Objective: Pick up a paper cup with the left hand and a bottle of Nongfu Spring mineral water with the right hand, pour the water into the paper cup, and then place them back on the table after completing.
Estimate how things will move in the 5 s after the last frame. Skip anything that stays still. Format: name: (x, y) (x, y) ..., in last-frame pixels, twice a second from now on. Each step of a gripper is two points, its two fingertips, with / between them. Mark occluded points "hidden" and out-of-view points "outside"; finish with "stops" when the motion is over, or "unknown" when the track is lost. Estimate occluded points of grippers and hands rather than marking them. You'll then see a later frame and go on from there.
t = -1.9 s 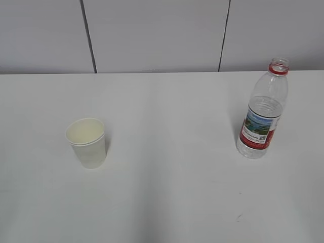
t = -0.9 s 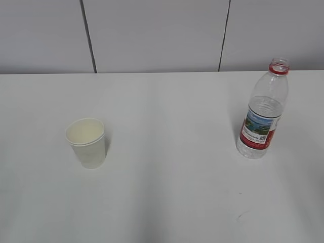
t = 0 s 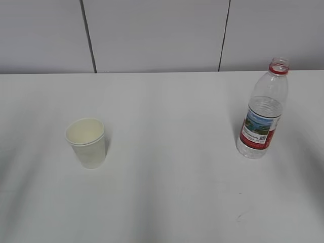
robot's left gripper: outside outside outside (5, 145)/(25, 152) (38, 142)/(56, 150) (57, 174)/(72, 184) (64, 161)/(85, 173) (77, 145)/(101, 154) (84, 138)/(106, 145) (88, 138)/(103, 143) (92, 139)/(106, 144)

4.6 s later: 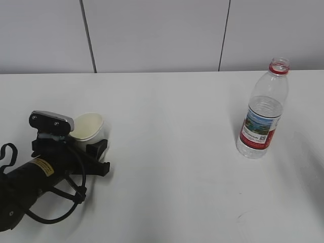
white paper cup: (88, 138) (90, 138) (92, 139) (93, 139) (94, 139) (95, 139) (95, 140) (96, 140) (100, 142) (110, 148) (116, 150)
robot's left gripper: (89, 139)/(104, 143) (92, 139)/(106, 144) (93, 140)/(107, 145) (93, 140)/(107, 145) (96, 140)/(109, 146) (96, 141)/(110, 146) (97, 141)/(110, 146) (98, 141)/(112, 147) (100, 142)/(114, 148) (115, 149)/(127, 158) (117, 151)/(129, 160)
robot's right gripper: outside (316, 102)/outside (282, 124)/(311, 121) (267, 143)/(294, 139) (260, 137)/(287, 132) (257, 121)/(284, 116) (256, 112)/(284, 108) (248, 118)/(274, 114) (241, 127)/(266, 123) (243, 127)/(263, 124) (244, 126)/(262, 124)

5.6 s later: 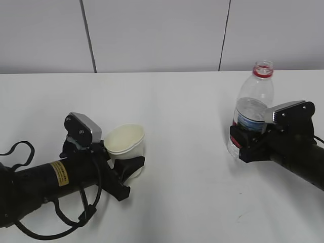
white paper cup: (126, 151) (141, 137) (151, 128) (156, 128) (156, 133) (156, 137) (156, 137) (156, 138) stops
clear water bottle with red label: (251, 113) (237, 104) (220, 94) (211, 90) (207, 90) (203, 90) (201, 89) (199, 88) (198, 85) (198, 83) (198, 81)
robot's left gripper: (130, 150)/(141, 160) (150, 135)/(159, 144) (160, 126)/(169, 136) (163, 131)/(171, 142) (161, 136)/(169, 147) (161, 137)/(169, 149) (162, 138)/(169, 149) (162, 138)/(170, 150) (162, 139)/(170, 151) stops
robot's right gripper: (233, 130)/(249, 123) (223, 118)/(239, 111) (207, 112)/(221, 102) (200, 105)/(211, 89) (199, 104)/(206, 86) (203, 97)/(209, 78) (205, 96)/(208, 77) (206, 89)/(209, 70) (207, 86)/(209, 67) (206, 80)/(208, 61) (206, 79)/(207, 60)

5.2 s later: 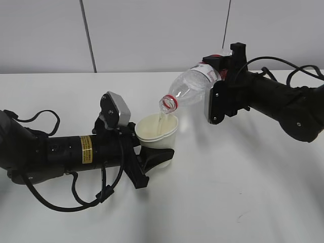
white paper cup: (157, 140) (157, 141) (157, 141) (157, 141) (157, 142) (157, 142) (157, 141) (156, 140) (156, 139) (155, 137) (151, 132)
clear water bottle with red label: (197, 80) (197, 79) (197, 78) (197, 78) (197, 77) (197, 77) (197, 77) (198, 77) (198, 76) (205, 69) (212, 58)
robot's left gripper: (163, 141)/(170, 153) (163, 141)/(170, 153) (163, 141)/(170, 154) (163, 142)/(170, 154) (162, 142)/(170, 154) (162, 142)/(170, 154) (162, 142)/(170, 154) (162, 142)/(170, 154) (162, 140)/(169, 152) (160, 138)/(168, 149) (157, 132)/(166, 143)
robot's right gripper: (206, 78)/(207, 59) (205, 75)/(207, 56) (205, 75)/(207, 56) (205, 75)/(207, 56) (205, 74)/(207, 55) (205, 74)/(207, 55) (205, 74)/(207, 55) (206, 73)/(208, 54) (206, 74)/(209, 55) (205, 75)/(213, 56) (203, 73)/(218, 60)

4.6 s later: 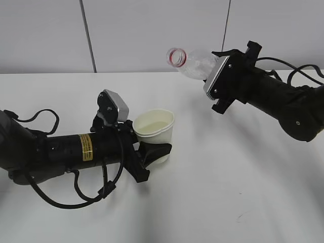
white paper cup: (154, 136) (150, 131) (134, 119) (118, 108) (101, 108) (84, 110) stops
clear water bottle with red label: (207, 67) (213, 57) (219, 57) (226, 58) (226, 58) (224, 59) (224, 59) (224, 59) (224, 59) (224, 59) (223, 63)
robot's left gripper: (160, 136)/(168, 148) (156, 131)/(165, 141) (146, 124)/(156, 133) (124, 111)/(136, 117) (92, 101)/(105, 105) (87, 113)/(100, 116) (87, 113)/(100, 116) (87, 113)/(101, 116) (83, 113)/(102, 117) (79, 110)/(99, 114) (76, 109)/(97, 113)
robot's right gripper: (204, 74)/(215, 56) (203, 73)/(219, 62) (211, 73)/(227, 67) (211, 77)/(228, 73) (211, 77)/(228, 73) (209, 78)/(225, 74) (209, 78)/(225, 74) (209, 78)/(225, 74) (209, 78)/(225, 74) (209, 78)/(225, 74) (208, 81)/(224, 77)

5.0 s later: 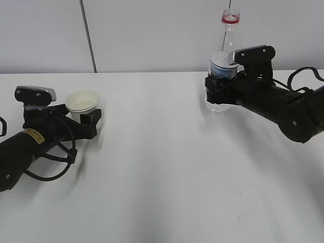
clear water bottle with red label: (223, 63) (223, 69) (223, 78) (223, 83) stops
robot's left gripper: (76, 109)/(97, 113) (68, 113)/(91, 117) (63, 119)/(85, 123) (63, 119)/(86, 123) (63, 119)/(86, 123) (63, 119)/(86, 123) (65, 119)/(88, 124) (68, 120)/(90, 126) (66, 114)/(89, 121) (52, 116)/(77, 122) (13, 146)/(42, 147)
robot's right gripper: (208, 81)/(224, 77) (208, 84)/(224, 80) (208, 98)/(223, 95) (208, 98)/(223, 95) (204, 99)/(225, 94) (205, 96)/(226, 91) (206, 94)/(228, 89) (211, 94)/(234, 88) (222, 90)/(246, 84) (237, 90)/(263, 83) (261, 121)/(290, 115)

